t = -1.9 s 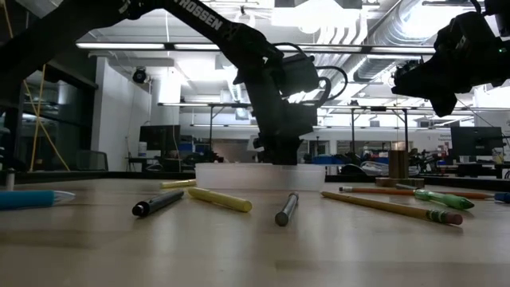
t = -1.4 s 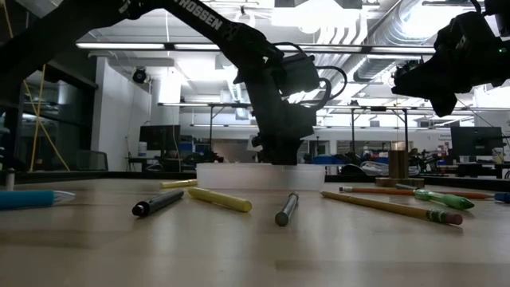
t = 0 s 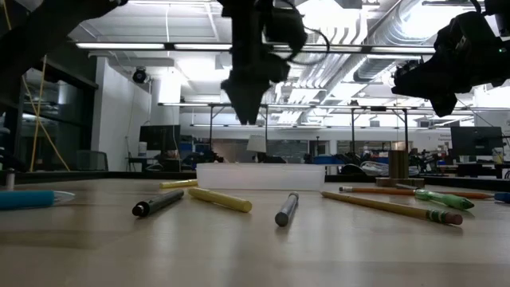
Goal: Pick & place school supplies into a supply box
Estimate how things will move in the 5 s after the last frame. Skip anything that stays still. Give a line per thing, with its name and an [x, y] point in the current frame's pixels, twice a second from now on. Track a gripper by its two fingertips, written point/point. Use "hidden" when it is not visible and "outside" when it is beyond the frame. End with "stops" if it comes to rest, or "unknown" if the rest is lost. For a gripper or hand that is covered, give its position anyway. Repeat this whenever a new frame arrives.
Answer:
robot's left gripper: [242, 120]/[250, 120] [235, 89]/[244, 87] [203, 66]/[211, 64] [161, 87]/[174, 86] [163, 131]/[176, 128] [173, 147]/[186, 144] [176, 166]/[188, 165] [175, 179]/[188, 178] [172, 188]/[184, 188] [171, 189]/[179, 190] [171, 189]/[172, 189]
robot's right gripper: [394, 84]/[393, 90] [395, 82]/[394, 88] [395, 81]/[394, 87] [395, 79]/[394, 85] [394, 74]/[393, 81] stops

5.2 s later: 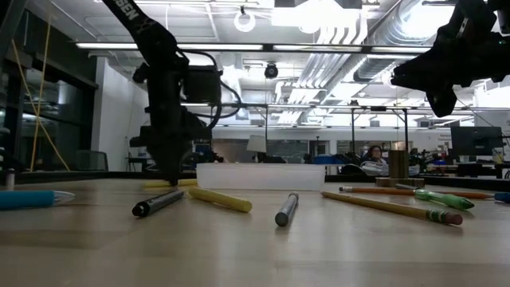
yellow pen with clip: [171, 183] [148, 164] [164, 110] [199, 53] [215, 25] hidden hidden hidden hidden hidden hidden
robot's left gripper: [165, 190]/[166, 190] [148, 161]/[148, 161] [163, 108]/[164, 108] [207, 45]/[208, 44] [221, 16]/[222, 16] outside outside outside stops
robot's right gripper: [393, 74]/[392, 80] [393, 74]/[392, 80] [394, 35]/[391, 43] outside/[386, 9] outside outside outside outside outside outside outside

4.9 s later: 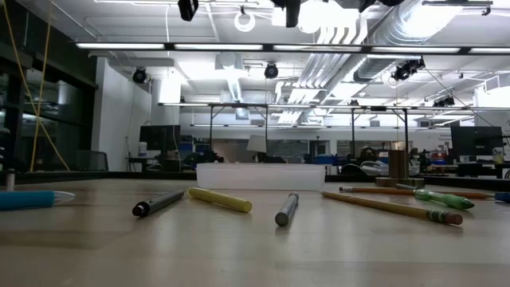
silver pen: [288, 209] [288, 209] [288, 209] [288, 209] [295, 209] [311, 210] [320, 210] stops
robot's left gripper: outside outside outside outside outside outside [208, 30]/[209, 26] [180, 61]/[181, 59] [157, 96]/[159, 94] [145, 97]/[148, 93] [127, 104]/[132, 98]
robot's right gripper: outside outside outside outside outside outside/[241, 2] outside/[239, 4] outside/[239, 15] [248, 4]/[249, 32] [246, 42]/[246, 73] [250, 98]/[253, 125]

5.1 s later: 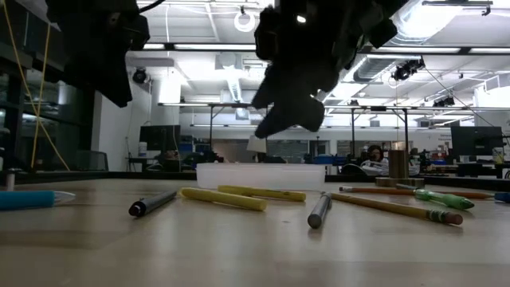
yellow pen with clip: [261, 193] [261, 193] [261, 193] [261, 193] [259, 193] [254, 193] [249, 193] [253, 193] [255, 188] [248, 163] [251, 126]
robot's left gripper: [126, 108]/[131, 102] [126, 122]/[132, 118] stops
robot's right gripper: [253, 109]/[256, 133] [268, 141]/[273, 155] [272, 191]/[278, 197] [274, 207]/[279, 210] [273, 226]/[277, 226] [275, 227]/[276, 227] [276, 228]/[277, 228] [273, 212]/[273, 212] [269, 187]/[269, 187] [263, 173]/[263, 173] [254, 96]/[254, 96]

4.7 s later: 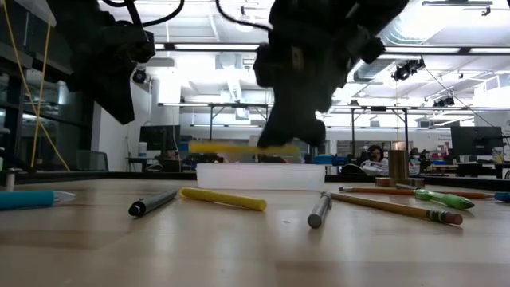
yellow pen with clip: [244, 148] [256, 111] [268, 73] [278, 39] [272, 36] [251, 51] [242, 39] [243, 21] [241, 15] [237, 9] [237, 6]
robot's left gripper: [127, 123]/[133, 120] [127, 123]/[133, 120] [127, 123]/[133, 120] [132, 121]/[138, 117] [132, 121]/[138, 117] [132, 121]/[137, 118] [131, 121]/[136, 118] [156, 107]/[162, 102] [185, 39]/[191, 30] outside outside
robot's right gripper: [257, 144]/[257, 145] [259, 73]/[259, 74] [278, 58]/[278, 59] [292, 34]/[292, 34] [291, 32]/[291, 32] [257, 57]/[257, 57] [242, 40]/[242, 40] [248, 25]/[248, 25] [246, 20]/[246, 20] [238, 9]/[238, 9] [238, 8]/[238, 9]

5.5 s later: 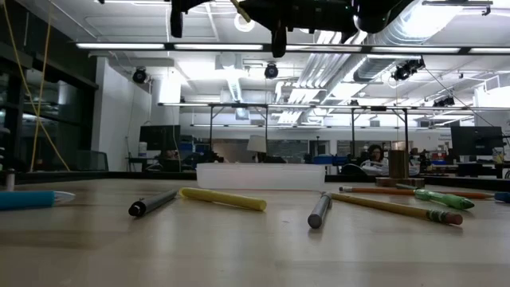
yellow pen with clip: [237, 4] [237, 4] [237, 4] [237, 4] [237, 4] [237, 4] [234, 6] [227, 11] [214, 22] [211, 50] [218, 76]
robot's left gripper: outside outside [231, 7]/outside [239, 12]/outside [240, 3]/[240, 1] [240, 4]/[240, 1] [239, 5]/[239, 3] [230, 7]/[231, 4] [219, 27]/[219, 24] [215, 52]/[215, 50] [230, 78]/[231, 76]
robot's right gripper: [238, 3]/[238, 3] [238, 2]/[238, 2] [238, 2]/[238, 2] [238, 2]/[238, 2] [238, 1]/[238, 2] [238, 0]/[238, 3] [242, 7]/[242, 13] [248, 31]/[248, 36] [263, 38]/[262, 43] [280, 42]/[279, 46] [285, 45]/[284, 48]

